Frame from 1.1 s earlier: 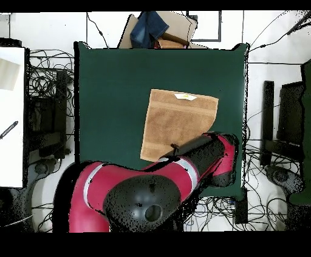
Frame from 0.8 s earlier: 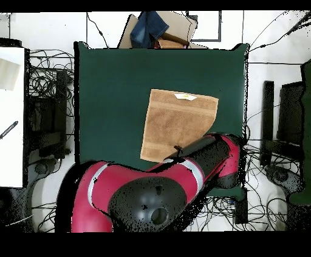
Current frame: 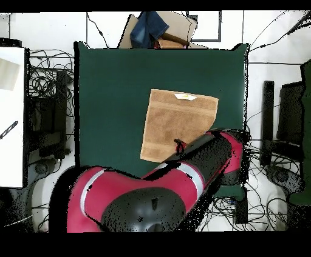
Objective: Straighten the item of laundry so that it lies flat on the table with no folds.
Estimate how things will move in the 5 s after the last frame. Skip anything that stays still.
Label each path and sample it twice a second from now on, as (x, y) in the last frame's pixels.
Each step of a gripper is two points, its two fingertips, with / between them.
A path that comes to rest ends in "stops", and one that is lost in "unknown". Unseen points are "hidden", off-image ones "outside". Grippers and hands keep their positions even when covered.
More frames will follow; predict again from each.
black robot gripper: (177, 150)/(179, 148) (171, 141)/(173, 139) (162, 125)/(164, 122) (161, 122)/(163, 119) (160, 121)/(162, 118) (160, 121)/(162, 118) (160, 120)/(161, 118) (160, 119)/(161, 117) (159, 119)/(161, 117) (159, 119)/(161, 117) (155, 115)/(157, 113)

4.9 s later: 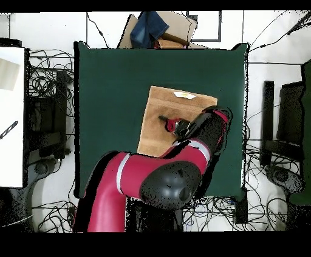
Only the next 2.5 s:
tan towel: (174, 123) (161, 115) stops
black robot gripper: (158, 118)/(160, 115) (140, 104)/(142, 101) (122, 95)/(124, 92) (117, 91)/(119, 89) (132, 106)/(134, 104) (150, 118)/(152, 116)

